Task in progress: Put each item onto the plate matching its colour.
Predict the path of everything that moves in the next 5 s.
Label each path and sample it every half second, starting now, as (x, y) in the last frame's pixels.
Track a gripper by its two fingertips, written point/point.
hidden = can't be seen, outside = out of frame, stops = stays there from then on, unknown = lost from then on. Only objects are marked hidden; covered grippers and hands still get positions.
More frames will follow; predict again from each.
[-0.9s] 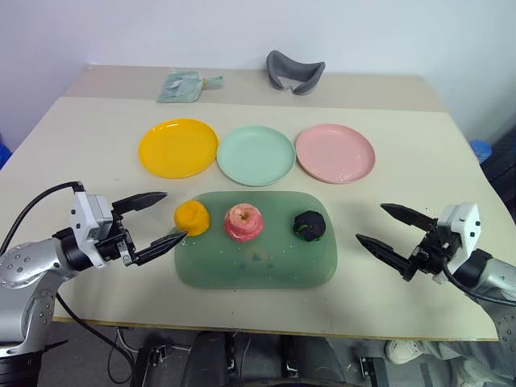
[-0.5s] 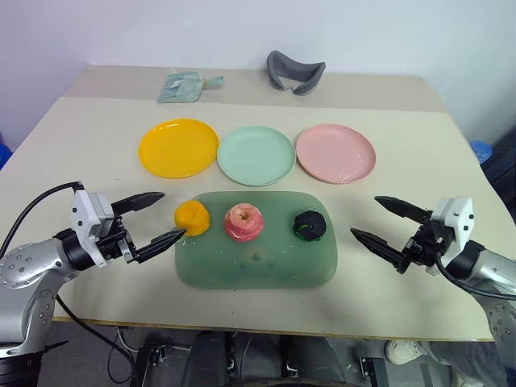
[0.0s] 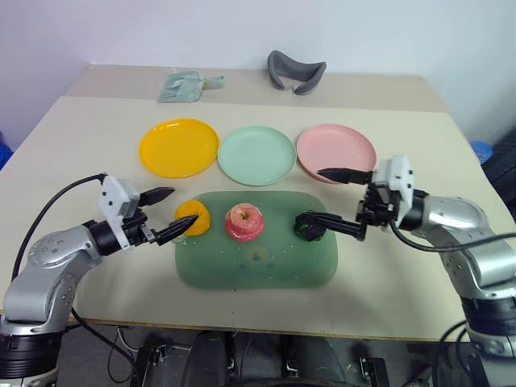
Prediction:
orange-yellow fruit: (192, 218) (194, 219) (192, 191) (172, 150) (170, 142) (173, 143) stops
pink-red apple: (244, 222) (244, 222) (244, 222) (244, 222) (244, 222) (244, 222) (244, 222) (244, 222) (244, 222) (260, 199) (286, 160)
left gripper: (175, 189)/(199, 215) (190, 202)/(210, 220) (184, 177)/(206, 187) (163, 141)/(186, 143) (156, 133)/(183, 133) (160, 136)/(191, 142) (175, 177)/(196, 201) (174, 203)/(186, 237) (175, 203)/(186, 239) (185, 189)/(198, 225) (200, 168)/(218, 202)
right gripper: (316, 173)/(305, 214) (298, 185)/(293, 227) (294, 165)/(284, 204) (286, 124)/(262, 156) (277, 120)/(253, 152) (268, 151)/(253, 185) (256, 182)/(246, 218) (246, 192)/(237, 229) (244, 197)/(235, 233) (262, 178)/(251, 208) (292, 144)/(276, 166)

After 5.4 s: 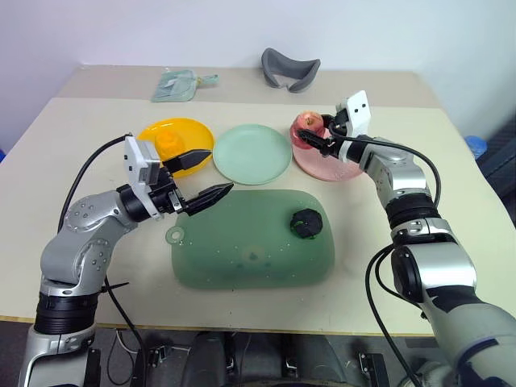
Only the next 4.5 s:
pink-red apple: (308, 130) (317, 144) (324, 147) stops
dark green round vegetable: (310, 225) (310, 225) (309, 225) (308, 225) (290, 196) (267, 154) (263, 143) (270, 147) (278, 150) (281, 153)
left gripper: (212, 152)/(235, 184) (219, 160)/(239, 192) (224, 165)/(242, 199) (227, 166)/(244, 200) (215, 165)/(236, 194) (189, 162)/(219, 183) (185, 159)/(218, 178) (203, 157)/(230, 180) (193, 170)/(218, 197) (171, 186)/(196, 214)
right gripper: (315, 116)/(296, 132) (331, 119)/(309, 135) (332, 150)/(311, 171) (314, 194)/(299, 217) (287, 184)/(275, 203) (267, 144)/(254, 159) (278, 119)/(255, 135) (321, 136)/(292, 158) (369, 174)/(337, 196) (390, 200)/(359, 220)

